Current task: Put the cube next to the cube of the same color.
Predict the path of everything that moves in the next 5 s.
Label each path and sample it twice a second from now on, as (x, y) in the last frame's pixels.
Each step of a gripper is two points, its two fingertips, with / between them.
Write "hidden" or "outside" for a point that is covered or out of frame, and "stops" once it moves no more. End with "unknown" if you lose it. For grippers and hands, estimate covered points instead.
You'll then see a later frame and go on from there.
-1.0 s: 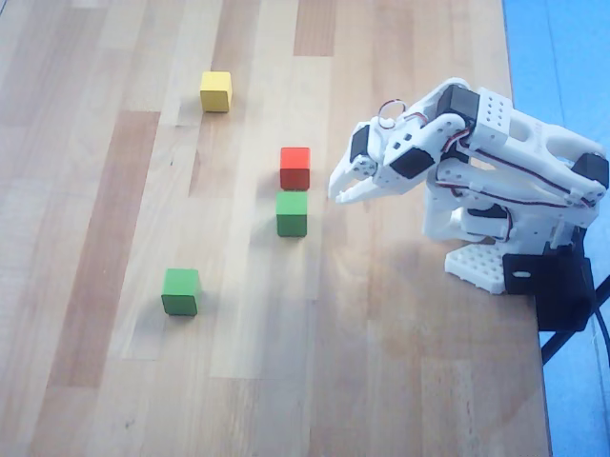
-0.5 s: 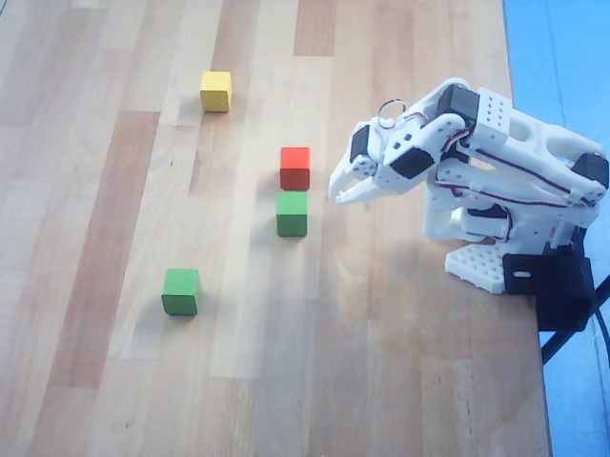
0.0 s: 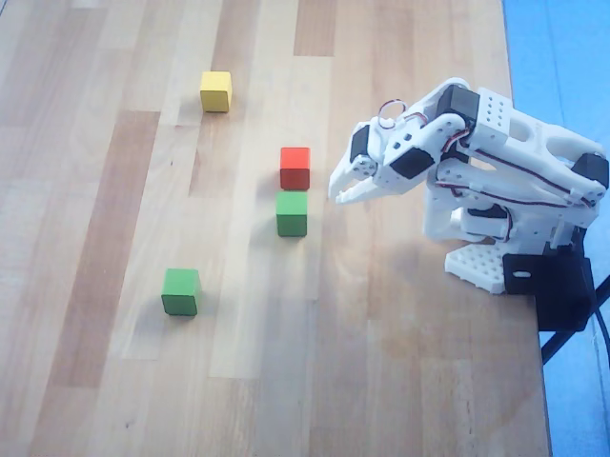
green cube: (292, 213) (292, 213) (292, 213) (292, 213) (292, 213) (292, 213) (292, 213) (292, 213) (292, 213) (284, 201) (266, 170)
robot gripper: (330, 198)/(336, 201) (330, 198)/(336, 201) (330, 198)/(336, 201) (330, 198)/(336, 201) (330, 196)/(336, 200) (313, 145)/(319, 150) (310, 157)/(321, 158) (287, 179)/(328, 179) (270, 196)/(323, 198) (254, 196)/(311, 200) (239, 171)/(287, 176)

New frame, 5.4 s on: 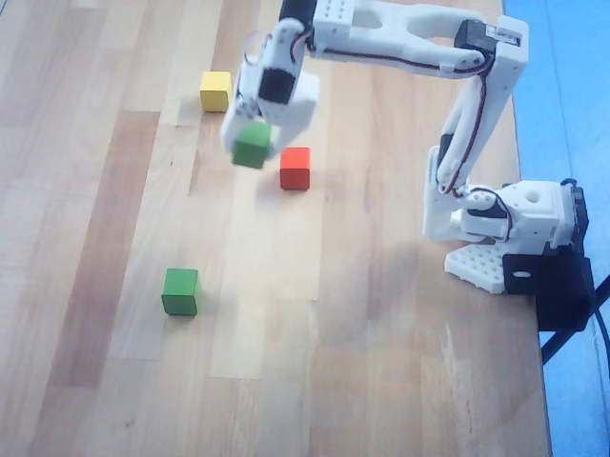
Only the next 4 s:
green cube: (252, 145) (214, 177) (197, 216) (194, 239) (190, 252) (183, 261) stops
robot gripper: (228, 150)/(268, 157) (190, 184)/(231, 193) (173, 223)/(214, 229) (171, 247)/(212, 253) (166, 262)/(207, 265) (147, 263)/(208, 266) (193, 244)/(243, 247) (256, 222)/(287, 225) (320, 199)/(330, 202)

